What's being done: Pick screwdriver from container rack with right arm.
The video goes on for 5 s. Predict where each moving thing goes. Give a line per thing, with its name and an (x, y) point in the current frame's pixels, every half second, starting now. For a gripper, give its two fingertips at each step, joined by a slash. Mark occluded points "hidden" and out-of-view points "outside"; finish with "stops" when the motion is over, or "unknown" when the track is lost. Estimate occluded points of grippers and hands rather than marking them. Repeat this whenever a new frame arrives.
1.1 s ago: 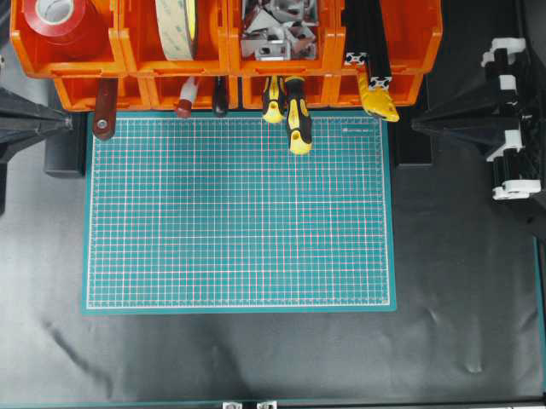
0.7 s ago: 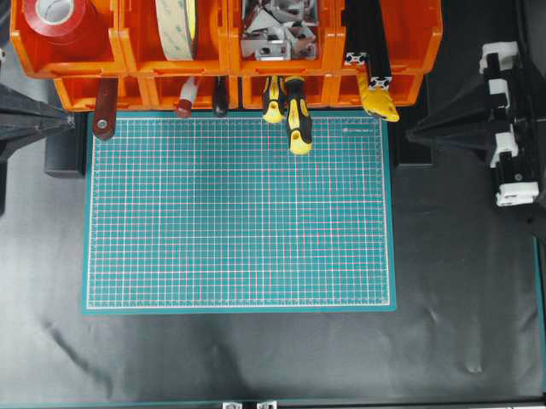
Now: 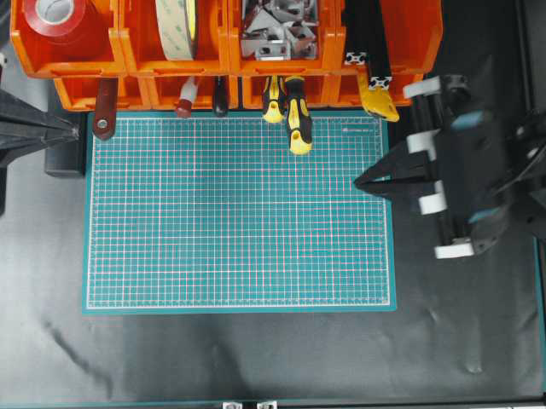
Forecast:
large yellow-black screwdriver: (294, 82) (294, 82) (294, 82) (294, 82) (294, 82) (294, 82) (299, 85) (318, 102) (343, 161) (343, 233) (299, 269)
robot's left gripper: (83, 127)/(82, 134) (85, 132)/(84, 139) (86, 133)/(85, 140) (90, 135)/(89, 142) (90, 135)/(90, 142) (90, 135)/(89, 142) (90, 135)/(89, 142) (89, 135)/(88, 142) (89, 136)/(89, 143) (82, 133)/(82, 140) (70, 131)/(69, 138)
robot's right gripper: (362, 188)/(359, 177) (343, 149)/(343, 140) (344, 176)/(345, 169) (328, 183)/(330, 142) (298, 155)/(298, 113) (295, 141)/(294, 112) (294, 142)/(295, 117) (315, 165)/(316, 143) (349, 209)/(353, 192) (360, 318)/(360, 309) (338, 341)/(329, 333)

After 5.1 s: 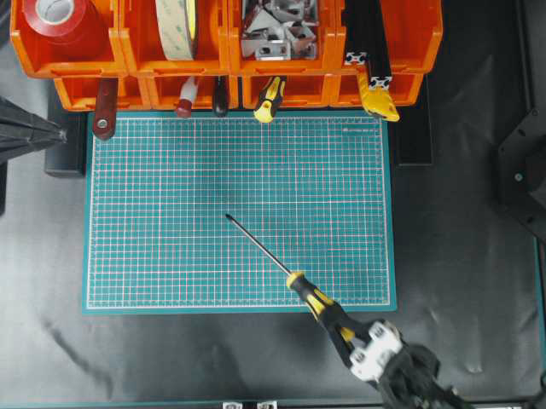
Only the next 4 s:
large yellow-black screwdriver: (290, 276) (271, 253) (253, 230) (248, 213) (263, 204) (276, 197) stops
robot's left gripper: (69, 131)/(68, 138) (69, 131)/(68, 138) (70, 132)/(69, 139) (69, 132)/(68, 139) (62, 130)/(61, 137) (56, 133)/(55, 140) stops
robot's right gripper: (333, 329)/(323, 321) (296, 279)/(281, 266) (269, 256)/(254, 240) (273, 270)/(258, 252) (282, 287)/(254, 257) (271, 300)/(252, 258) (295, 274)/(299, 211) (374, 219)/(386, 148) (444, 179)/(445, 109)

